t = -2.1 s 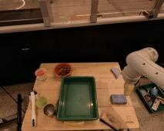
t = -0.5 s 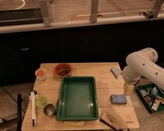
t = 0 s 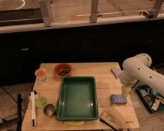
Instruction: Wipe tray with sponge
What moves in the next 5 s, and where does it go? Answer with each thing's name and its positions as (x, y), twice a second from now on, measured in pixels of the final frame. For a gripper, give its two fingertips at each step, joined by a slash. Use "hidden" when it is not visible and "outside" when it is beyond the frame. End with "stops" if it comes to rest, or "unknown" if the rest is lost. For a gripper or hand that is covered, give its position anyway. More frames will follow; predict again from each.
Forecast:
blue rectangular sponge: (119, 99) (119, 99) (119, 99) (119, 99) (119, 99) (118, 98) (118, 98) (117, 99) (113, 97) (108, 96) (102, 96)
robot's right gripper: (124, 96)/(118, 79) (122, 99)/(116, 81) (121, 101)/(115, 84) (121, 102)/(114, 86) (120, 104)/(113, 90) (118, 104)/(113, 92) (116, 100)/(114, 95) (115, 96)/(115, 95) (109, 96)/(108, 94) (103, 95)/(102, 94) (96, 96)/(95, 95)

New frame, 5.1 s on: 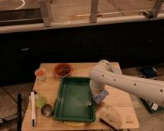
blue rectangular sponge: (101, 96) (95, 97) (90, 98) (86, 99) (86, 99) (84, 99) (83, 99) (83, 98) (83, 98) stops
robot's right gripper: (95, 96)/(94, 95) (88, 97)/(87, 96) (84, 99)/(82, 98) (82, 101)/(78, 98) (81, 102)/(76, 97) (80, 102)/(76, 97) (80, 101)/(75, 97) (80, 101)/(76, 96) (80, 100)/(76, 96) stops

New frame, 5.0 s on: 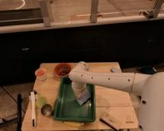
blue rectangular sponge: (83, 97) (83, 97) (83, 96) (83, 96) (83, 96) (83, 95) (83, 95) (83, 95) (82, 95) (79, 97) (80, 98)
robot's right gripper: (79, 99)/(75, 96) (79, 99)/(75, 96) (79, 98)/(75, 95) (78, 98)/(75, 95) (78, 98)/(74, 95) (78, 98)/(75, 95) (78, 97)/(75, 95) (78, 97)/(76, 95) (77, 97)/(75, 95) (73, 98)/(73, 97) (75, 100)/(74, 99)

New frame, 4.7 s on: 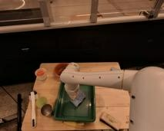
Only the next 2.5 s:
blue rectangular sponge: (78, 99) (81, 97) (80, 98) (80, 99) (80, 98) (77, 98)
robot's right gripper: (73, 99)/(72, 99) (76, 99)/(76, 98) (74, 97)/(73, 97) (74, 101)/(73, 100) (76, 98)/(75, 98) (72, 98)/(71, 98)

